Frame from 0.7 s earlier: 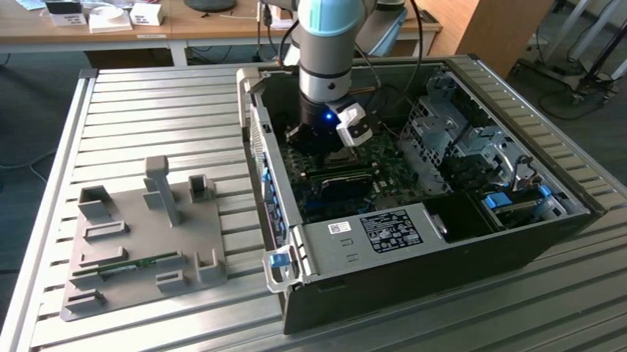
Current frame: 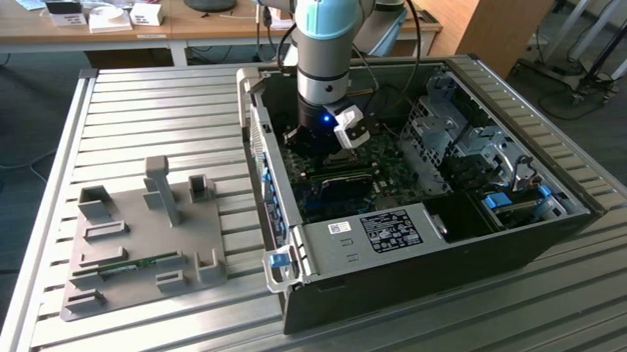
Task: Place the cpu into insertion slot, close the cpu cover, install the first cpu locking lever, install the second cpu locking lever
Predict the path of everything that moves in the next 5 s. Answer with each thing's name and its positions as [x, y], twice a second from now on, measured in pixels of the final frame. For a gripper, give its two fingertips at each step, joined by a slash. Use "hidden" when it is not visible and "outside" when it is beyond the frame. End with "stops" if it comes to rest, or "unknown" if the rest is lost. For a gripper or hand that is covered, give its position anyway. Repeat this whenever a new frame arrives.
gripper: [320, 167]/[320, 167] [320, 167]/[319, 167] [320, 164]/[320, 164] [321, 160]/[321, 160] [321, 159]/[321, 159] [326, 158]/[326, 158] [334, 156]/[334, 156] [340, 155]/[340, 155] [340, 152]/[340, 153] stops

